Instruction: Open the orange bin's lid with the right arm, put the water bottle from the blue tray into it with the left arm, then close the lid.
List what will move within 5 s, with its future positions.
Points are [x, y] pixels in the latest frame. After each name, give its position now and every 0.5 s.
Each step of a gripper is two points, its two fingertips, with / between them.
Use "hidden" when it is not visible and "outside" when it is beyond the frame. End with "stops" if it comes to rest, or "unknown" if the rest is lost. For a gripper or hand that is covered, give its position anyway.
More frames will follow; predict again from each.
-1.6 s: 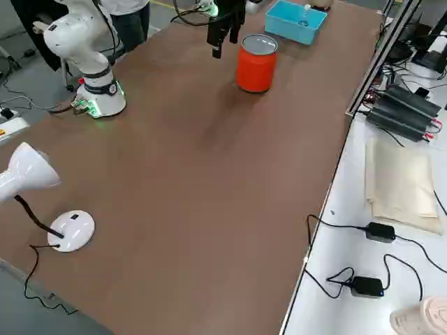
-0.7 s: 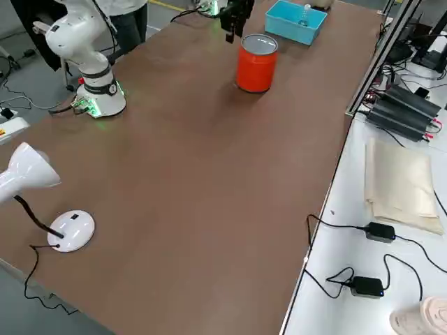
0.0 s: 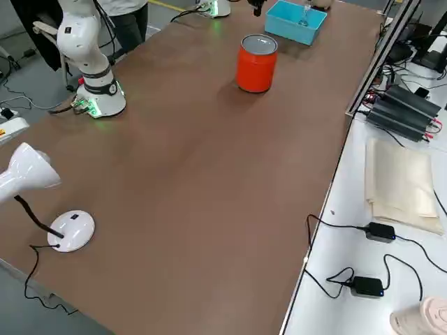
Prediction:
round gray bin lid: [259, 45] [259, 45] [259, 45] [259, 45] [260, 44] [259, 39] stops
clear water bottle: [305, 17] [305, 17] [305, 16] [305, 11] [307, 1] hidden hidden hidden [269, 9] hidden hidden
robot's left gripper: [312, 2]/outside [307, 16]/[310, 11] [308, 16]/[310, 13] outside outside outside outside outside [277, 0]/outside [277, 8]/[275, 6] [280, 10]/[276, 7]
robot's right gripper: [257, 16]/[258, 15] [261, 26]/[262, 26] [264, 35]/[265, 35] [266, 44]/[266, 43] [267, 44]/[267, 44] [269, 40]/[269, 40] [272, 23]/[272, 23] [265, 23]/[265, 23] [242, 39]/[243, 39] [230, 48]/[230, 48] [228, 50]/[229, 49]

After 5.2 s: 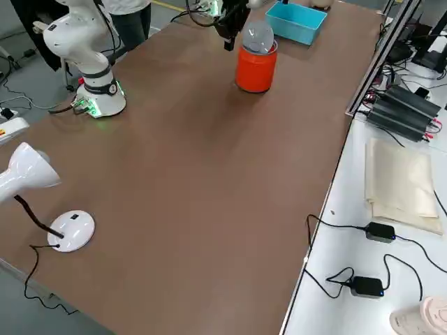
robot's left gripper: [287, 5]/[282, 1] outside outside outside stops
robot's right gripper: [229, 50]/[230, 49] [251, 36]/[252, 35] [257, 20]/[258, 19] [259, 30]/[259, 30] [263, 35]/[263, 35] [262, 42]/[263, 42] [262, 43]/[263, 43] [263, 43]/[263, 43] [260, 39]/[260, 39] [255, 23]/[255, 23] [239, 43]/[241, 41]

